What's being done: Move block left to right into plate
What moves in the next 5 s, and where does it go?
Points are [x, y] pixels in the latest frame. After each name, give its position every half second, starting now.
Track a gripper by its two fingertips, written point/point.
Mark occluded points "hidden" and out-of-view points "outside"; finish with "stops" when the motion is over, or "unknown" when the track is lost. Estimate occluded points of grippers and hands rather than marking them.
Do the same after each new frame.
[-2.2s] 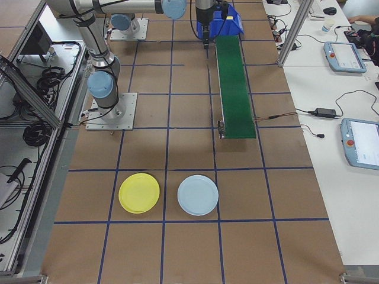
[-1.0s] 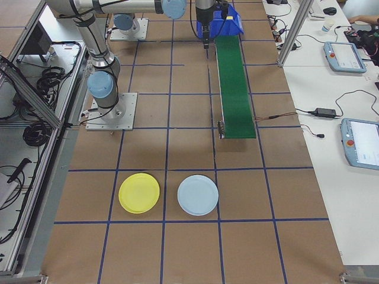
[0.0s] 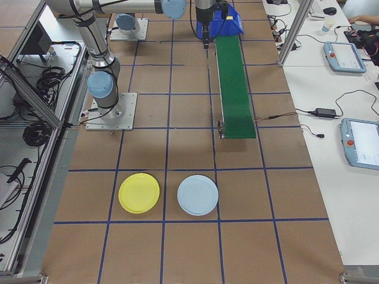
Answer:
right gripper: [224, 20]/[223, 16] [224, 20]/[223, 16] [224, 20]/[223, 17] [224, 20]/[224, 17] [224, 21]/[224, 17] [224, 20]/[223, 17] [224, 21]/[223, 18] [226, 28]/[226, 24] [229, 35]/[228, 30] [228, 31]/[227, 26] [226, 23]/[225, 19]

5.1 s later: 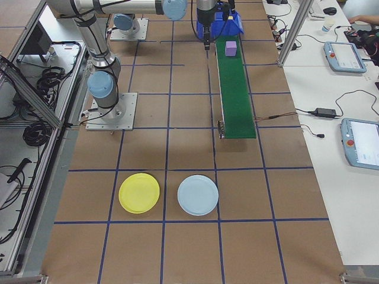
purple block: [231, 49] [231, 52] hidden hidden hidden hidden hidden hidden hidden [235, 83] [235, 87]
left gripper: [207, 50]/[207, 45] [223, 60]/[223, 55] [231, 83]/[231, 76] [238, 107]/[238, 100] stops
right gripper: [226, 21]/[225, 17] [227, 19]/[226, 15] [228, 19]/[227, 15] [229, 19]/[229, 14] [228, 19]/[228, 14] [228, 19]/[227, 15] [227, 19]/[226, 15] [227, 19]/[226, 15] [227, 19]/[226, 15] [227, 20]/[226, 15] [230, 16]/[230, 11]

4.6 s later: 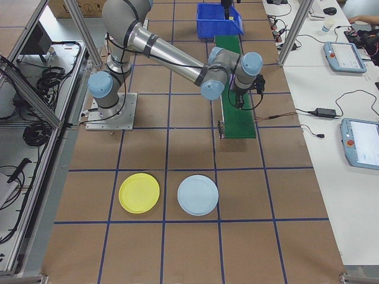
purple block: [235, 83] [235, 87] [236, 91] [236, 95] [237, 99] [237, 103] [238, 107] [239, 109] [232, 125] [224, 144] [216, 163]
yellow block: [229, 21] [232, 14] [232, 21] [232, 29] [232, 35] [231, 40] [231, 46] [231, 50] [232, 53] [232, 56] [233, 59]
left gripper: [239, 109]/[239, 102] [239, 109]/[239, 102] [240, 109]/[239, 102] [240, 109]/[239, 102] [241, 111]/[240, 103] [241, 112]/[240, 104] [242, 114]/[241, 106] [241, 116]/[241, 106] [234, 132]/[234, 122] [226, 152]/[226, 141] [218, 171]/[218, 160]
right gripper: [227, 20]/[226, 15] [230, 16]/[230, 11] [230, 23]/[230, 17] [229, 30]/[229, 25] [228, 25]/[227, 20] [227, 19]/[226, 14] [225, 13]/[225, 9] [220, 13]/[219, 9] [217, 14]/[216, 10] [215, 16]/[214, 11] [213, 17]/[213, 12]

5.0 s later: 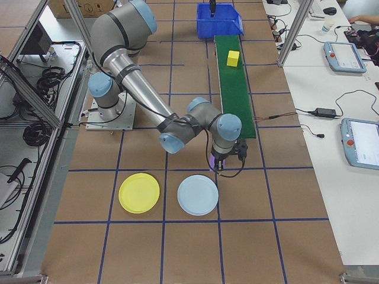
purple block: [217, 162] [204, 180] [195, 192] stops
yellow block: [233, 59] [233, 63] [234, 68] [235, 72] [235, 76] [235, 80] [236, 84] [236, 89] [237, 93] [238, 97] [239, 101]
left gripper: [219, 170]/[219, 159] [206, 191]/[206, 177] [203, 198]/[202, 183] [217, 179]/[217, 165] [228, 157]/[227, 145] [234, 134]/[233, 124] [239, 115]/[238, 106] [239, 114]/[239, 105] [241, 113]/[240, 104] stops
right gripper: [213, 17]/[213, 12] [214, 16]/[214, 11] [218, 15]/[218, 10] [226, 14]/[225, 10] [231, 14]/[230, 10] [232, 15]/[231, 11] [233, 16]/[232, 12] [232, 15]/[232, 11] stops

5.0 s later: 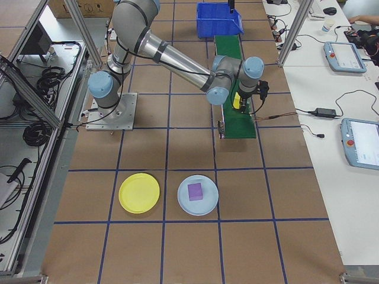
yellow block: [239, 101] [240, 103] [241, 105] [240, 107] [232, 113] [191, 145] [150, 178] [136, 190] stops
left gripper: [243, 112]/[242, 103] [243, 112]/[242, 103] [242, 112]/[242, 103] [240, 113]/[241, 104] [232, 120]/[232, 109] [189, 155]/[192, 142] [147, 190]/[151, 176] [130, 204]/[135, 189] [143, 190]/[147, 176] [170, 163]/[172, 152] [195, 135]/[196, 127]

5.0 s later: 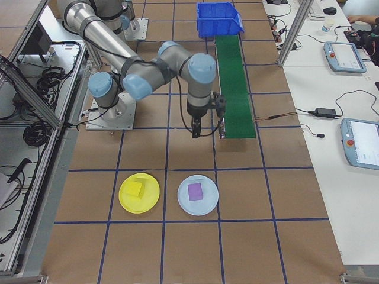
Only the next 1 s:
left gripper: [195, 138]/[196, 129] [197, 102]/[197, 94] [198, 65]/[198, 60]

